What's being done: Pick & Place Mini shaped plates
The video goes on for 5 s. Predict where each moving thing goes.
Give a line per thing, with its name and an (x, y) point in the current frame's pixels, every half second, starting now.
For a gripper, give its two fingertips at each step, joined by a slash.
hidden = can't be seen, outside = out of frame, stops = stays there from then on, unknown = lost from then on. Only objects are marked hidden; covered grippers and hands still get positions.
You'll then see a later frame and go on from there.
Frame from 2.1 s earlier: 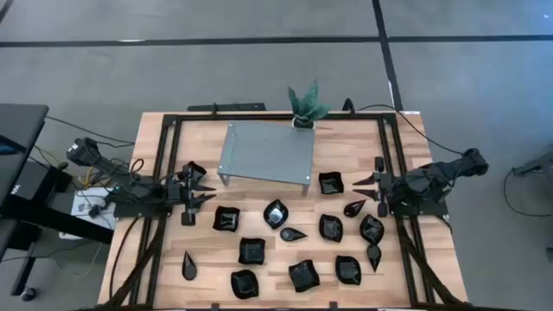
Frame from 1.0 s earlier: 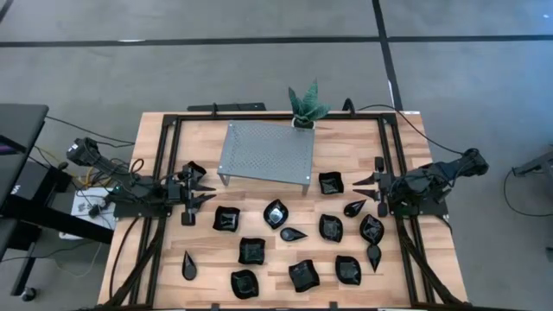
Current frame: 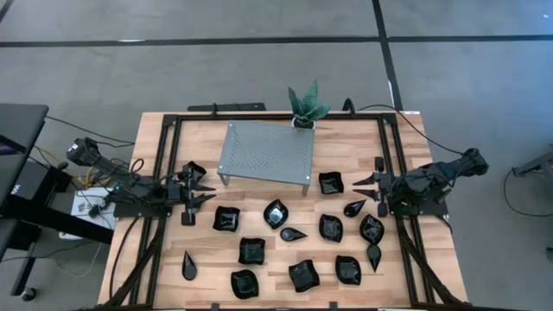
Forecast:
robot's left gripper: (216, 191)/(217, 196) (216, 191)/(217, 196) (216, 190)/(216, 195) (217, 191)/(216, 196) (223, 199)/(222, 205) (233, 209)/(232, 220) (230, 232)/(229, 240) (230, 231)/(229, 239) (228, 226)/(227, 233) (230, 220)/(229, 228) (228, 218)/(227, 225)
robot's right gripper: (352, 189)/(352, 185) (352, 189)/(352, 185) (352, 189)/(352, 185) (352, 189)/(351, 184) (356, 167)/(356, 163) (348, 184)/(347, 178) (319, 205)/(317, 192) (311, 210)/(310, 197) stops

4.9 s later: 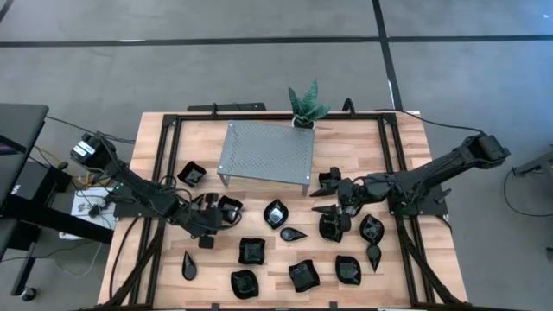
black square mini plate: (230, 210) (232, 215) (256, 181) (241, 158) (237, 153) stops
black square mini plate: (192, 174) (192, 174) (192, 174) (192, 174) (192, 174) (192, 174) (192, 174) (192, 174) (192, 174) (198, 181) (207, 190)
robot's left gripper: (229, 218)/(228, 226) (236, 225)/(236, 225) (260, 189)/(260, 189) (244, 163)/(244, 163) (240, 163)/(239, 166) (238, 165)/(239, 174) (214, 182)/(217, 189) (199, 171)/(205, 176) (199, 174)/(205, 179) (195, 180)/(199, 182) (214, 186)/(214, 186)

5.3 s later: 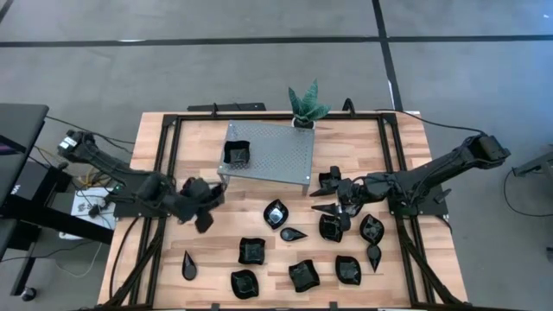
black square mini plate: (212, 195) (233, 180) (237, 151) stops
black square mini plate: (331, 182) (331, 182) (331, 182) (331, 182) (331, 182) (331, 182) (331, 182) (328, 186) (311, 207) (294, 227) (281, 229)
robot's left gripper: (218, 207)/(218, 207) (237, 201)/(237, 201) (237, 162)/(237, 162) (237, 159)/(237, 161) (243, 159)/(245, 167) (240, 206)/(238, 214) (241, 212)/(239, 219) (241, 212)/(240, 219) (247, 217)/(246, 223) (269, 228)/(265, 240) (273, 229)/(269, 240)
robot's right gripper: (311, 207)/(309, 196) (311, 207)/(309, 196) (311, 207)/(309, 196) (311, 207)/(309, 196) (311, 207)/(309, 196) (319, 207)/(320, 198) (324, 198)/(326, 190) (326, 195)/(327, 193) (309, 217)/(309, 217) (297, 248)/(297, 248) (283, 249)/(283, 249)

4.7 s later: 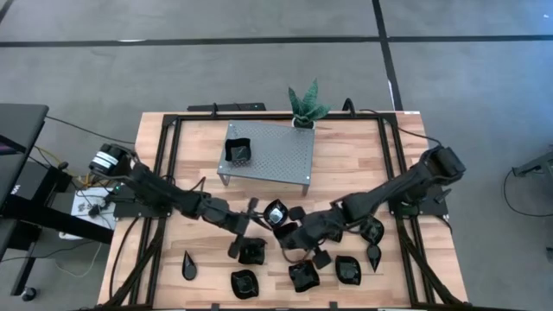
black square mini plate: (287, 235) (278, 225) (277, 225) (273, 228) (259, 230) (239, 192) (242, 182) (234, 156) (234, 149) (233, 146) (235, 152)
robot's left gripper: (272, 231)/(268, 243) (273, 230)/(268, 242) (272, 233)/(270, 238) (268, 241)/(268, 242) (255, 239)/(255, 239) (235, 210)/(235, 210) (239, 199)/(239, 200) (234, 159)/(234, 160) (235, 158)/(235, 159) (236, 153)/(239, 158) (238, 157)/(241, 165)
robot's right gripper: (289, 249)/(289, 249) (281, 244)/(281, 244) (279, 244)/(279, 244) (276, 240)/(274, 236) (277, 241)/(274, 234) (275, 235)/(272, 227) (273, 222)/(271, 210) (276, 211)/(276, 198) stops

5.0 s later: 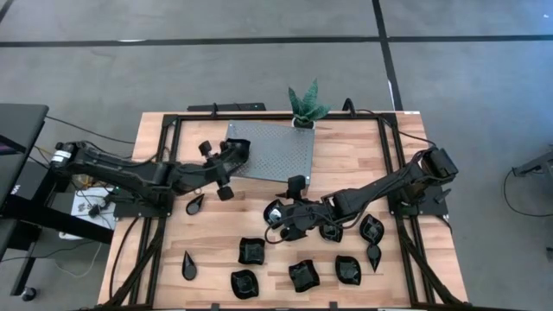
robot's left gripper: (238, 157)/(241, 165) (237, 158)/(240, 164) (242, 156)/(245, 162) (243, 157)/(248, 169) (244, 205)/(245, 216) (234, 236)/(233, 244) (243, 242)/(241, 251) (254, 253)/(252, 263) (255, 259)/(254, 266) stops
robot's right gripper: (276, 208)/(276, 196) (276, 211)/(275, 199) (275, 210)/(275, 198) (275, 210)/(274, 198) (275, 217)/(274, 205) (274, 217)/(274, 205) (275, 228)/(273, 217) (274, 223)/(272, 212) (273, 213)/(271, 202) stops

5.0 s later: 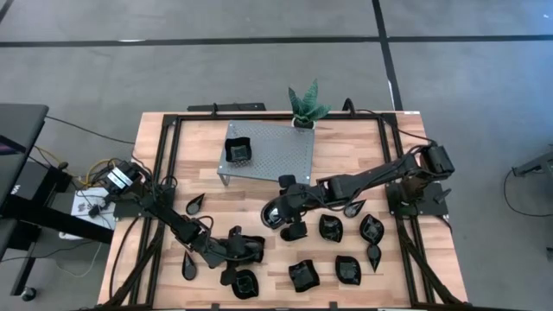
black square mini plate: (251, 249) (254, 247) (237, 194) (237, 154) (238, 147) stops
robot's left gripper: (253, 260)/(252, 263) (249, 257)/(249, 257) (235, 213)/(235, 213) (242, 161)/(242, 161) (243, 157)/(244, 157) (241, 153)/(244, 159) (239, 228)/(237, 235) (250, 249)/(248, 255) (260, 232)/(259, 241) stops
robot's right gripper: (274, 216)/(272, 205) (275, 216)/(273, 206) (282, 217)/(282, 207) (283, 222)/(282, 212) (283, 221)/(282, 213) (283, 221)/(282, 213) (282, 221)/(282, 213) (282, 219)/(282, 211) (282, 227)/(280, 218) (282, 226)/(280, 219) (284, 222)/(282, 216)

